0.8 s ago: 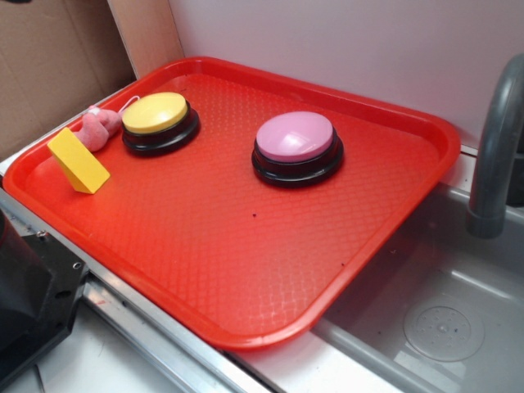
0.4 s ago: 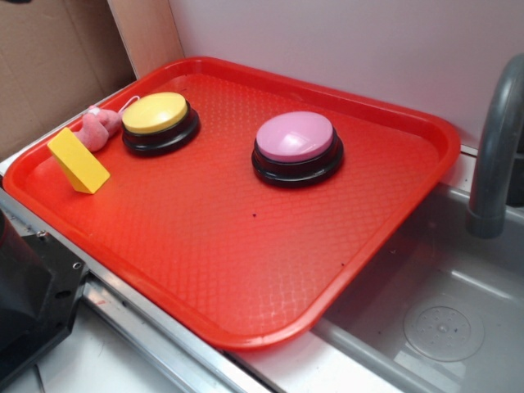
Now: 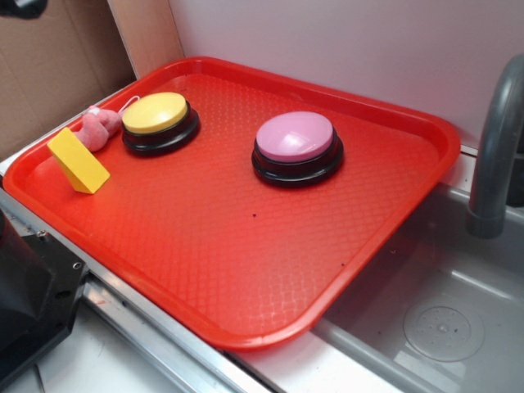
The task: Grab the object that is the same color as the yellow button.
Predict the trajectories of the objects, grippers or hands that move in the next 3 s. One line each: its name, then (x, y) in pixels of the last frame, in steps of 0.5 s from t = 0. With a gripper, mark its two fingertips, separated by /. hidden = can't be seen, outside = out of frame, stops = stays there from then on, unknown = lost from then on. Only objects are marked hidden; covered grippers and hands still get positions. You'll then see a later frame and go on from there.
yellow triangular block: (79, 162) (79, 162) (79, 162) (79, 162) (75, 162) (98, 138) (121, 113)
robot's right gripper: outside/(42, 17) (11, 52)/(59, 63) (3, 94)/(56, 100) (44, 143)/(93, 149) (66, 170)/(102, 177) (67, 164)/(90, 167) (119, 120)/(142, 123)

